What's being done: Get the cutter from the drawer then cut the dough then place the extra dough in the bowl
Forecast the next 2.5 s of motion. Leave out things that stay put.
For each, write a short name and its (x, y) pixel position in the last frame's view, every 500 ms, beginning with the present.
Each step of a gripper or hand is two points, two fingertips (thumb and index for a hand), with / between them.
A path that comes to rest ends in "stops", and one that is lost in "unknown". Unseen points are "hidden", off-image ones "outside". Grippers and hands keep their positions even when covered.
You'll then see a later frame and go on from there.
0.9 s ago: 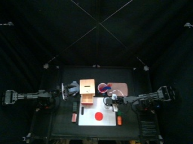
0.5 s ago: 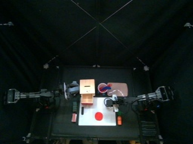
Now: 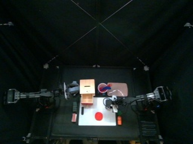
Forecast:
left gripper: (78, 85)/(77, 91) (81, 84)/(73, 92) (81, 81)/(78, 83) (82, 82)/(80, 83) (84, 82)/(82, 83) (86, 83)/(83, 84)
right gripper: (107, 100)/(107, 107) (103, 100)/(104, 107) (96, 102)/(96, 109) (92, 103)/(92, 109) (88, 103)/(88, 110) (85, 103)/(85, 110)
hand on the left: outside outside (58, 142)/(63, 139) (61, 142)/(65, 138) (63, 142)/(68, 138) (65, 141)/(70, 137)

